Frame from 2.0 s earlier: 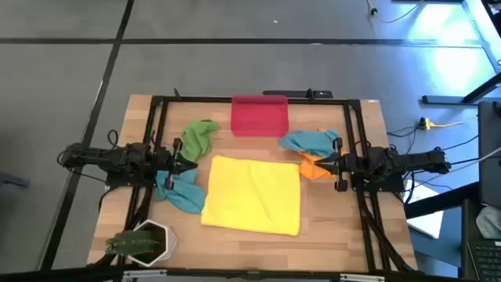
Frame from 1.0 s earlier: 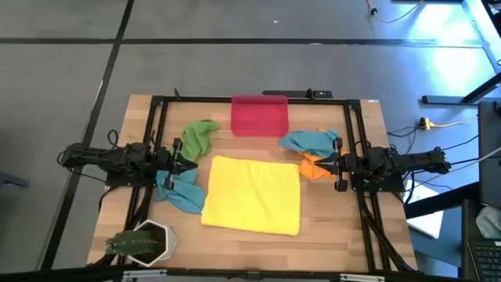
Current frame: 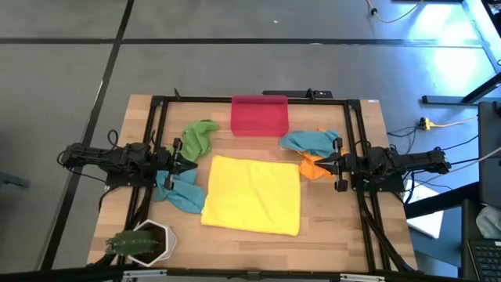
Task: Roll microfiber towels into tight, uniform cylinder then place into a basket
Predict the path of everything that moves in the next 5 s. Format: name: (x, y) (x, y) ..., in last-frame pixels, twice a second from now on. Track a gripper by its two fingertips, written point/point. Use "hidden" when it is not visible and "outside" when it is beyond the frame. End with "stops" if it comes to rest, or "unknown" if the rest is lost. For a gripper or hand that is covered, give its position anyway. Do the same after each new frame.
robot's left gripper: (198, 166)/(198, 167) (198, 166)/(198, 167) (198, 166)/(198, 167) (198, 166)/(198, 167) (198, 166)/(198, 167) (198, 166)/(198, 167) (198, 166)/(198, 167) (194, 159)/(193, 160) (210, 166)/(210, 167) (223, 178)/(223, 180) (216, 191)/(213, 199)

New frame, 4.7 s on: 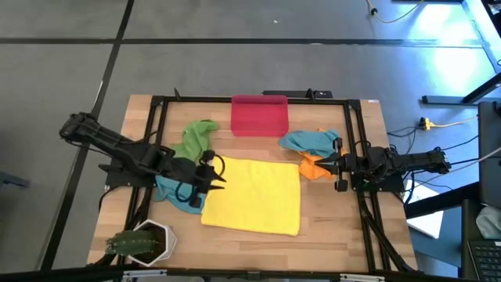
robot's left gripper: (225, 183)/(224, 188) (211, 207)/(208, 215) (206, 223)/(203, 230) (209, 219)/(206, 228) (210, 217)/(208, 228) (209, 216)/(207, 227) (206, 216)/(204, 226) (205, 215)/(204, 220) (209, 221)/(209, 221) (218, 206)/(218, 206) (222, 191)/(222, 191)
robot's right gripper: (315, 164)/(315, 163) (315, 164)/(315, 163) (315, 164)/(315, 163) (315, 164)/(315, 163) (315, 164)/(315, 163) (315, 164)/(315, 163) (321, 166)/(320, 164) (321, 166)/(320, 164) (321, 165)/(321, 164) (323, 163)/(322, 161) (310, 174)/(310, 173)

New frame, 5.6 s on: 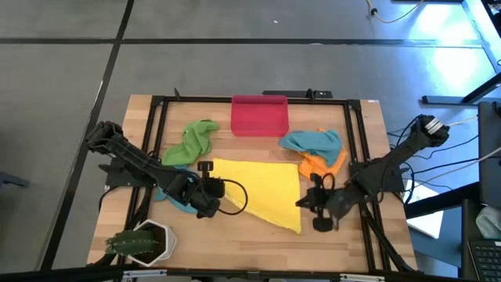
yellow microfiber towel: (260, 190) (260, 190) (260, 190) (260, 190) (260, 190) (259, 191) (257, 192) (255, 193) (254, 200) stops
robot's left gripper: (218, 186)/(218, 186) (219, 182)/(219, 182) (218, 182)/(218, 182) (218, 183)/(218, 183) (218, 183)/(218, 183) (217, 185)/(217, 185) (217, 194)/(217, 194) (214, 201)/(214, 201) (215, 211)/(215, 211) (217, 215)/(217, 215) (216, 210)/(216, 210)
robot's right gripper: (297, 208)/(297, 207) (293, 237)/(292, 231) (296, 234)/(297, 224) (298, 230)/(299, 222) (299, 231)/(300, 223) (302, 227)/(302, 225) (300, 228)/(300, 228) (297, 227)/(297, 227) (287, 233)/(287, 233) (282, 236)/(282, 236) (283, 224)/(283, 224)

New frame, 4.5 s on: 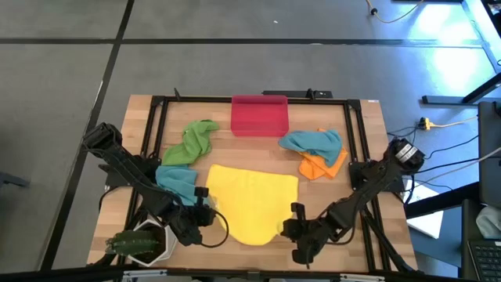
yellow microfiber towel: (253, 203) (253, 199) (254, 195) (254, 194) (254, 193) (252, 195) (251, 197) (251, 194) (251, 192) stops
robot's left gripper: (217, 215)/(217, 215) (216, 210)/(216, 210) (216, 193)/(216, 193) (215, 192)/(215, 192) (215, 200)/(215, 200) (204, 220)/(204, 220) (202, 199)/(202, 199) (204, 185)/(204, 185) (205, 179)/(205, 179) (206, 173)/(206, 173) (207, 169)/(207, 171)
robot's right gripper: (282, 236)/(282, 236) (283, 224)/(283, 224) (278, 207)/(278, 207) (283, 207)/(283, 207) (294, 202)/(294, 202) (299, 224)/(299, 224) (296, 207)/(296, 206) (299, 194)/(299, 193) (298, 183)/(298, 183) (296, 178)/(296, 178) (295, 176)/(297, 173)

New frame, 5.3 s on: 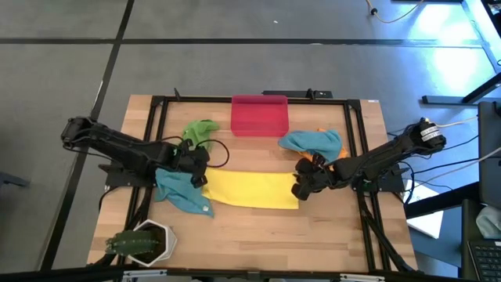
robot's left gripper: (204, 161)/(206, 166) (212, 183)/(213, 188) (207, 194)/(208, 199) (207, 195)/(209, 200) (212, 194)/(214, 200) (215, 191)/(217, 201) (215, 191)/(217, 200) (214, 193)/(217, 202) (215, 191)/(217, 197) (215, 200)/(215, 200) (210, 209)/(210, 209)
robot's right gripper: (293, 176)/(296, 171) (283, 193)/(284, 190) (287, 197)/(288, 195) (298, 195)/(298, 194) stops

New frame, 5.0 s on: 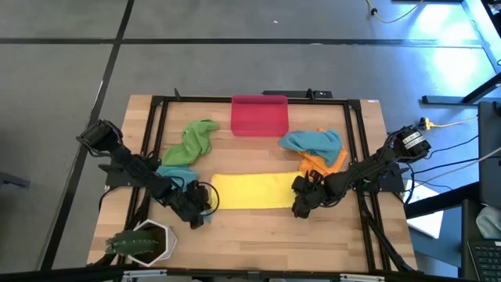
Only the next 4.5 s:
robot's left gripper: (210, 209)/(210, 209) (206, 216)/(206, 217) (212, 207)/(211, 210) (217, 197)/(217, 200) (224, 191)/(224, 194) (222, 195)/(222, 195) (218, 204)/(218, 204) (216, 215)/(216, 215) (224, 211)/(224, 212) (216, 195)/(216, 195)
robot's right gripper: (297, 195)/(297, 195) (297, 195)/(297, 195) (298, 196)/(298, 195) (297, 193)/(298, 191) (292, 211)/(293, 209) (305, 213)/(306, 211) (308, 197)/(308, 196) (300, 182)/(300, 182) (299, 183)/(300, 182) (293, 177)/(293, 177)

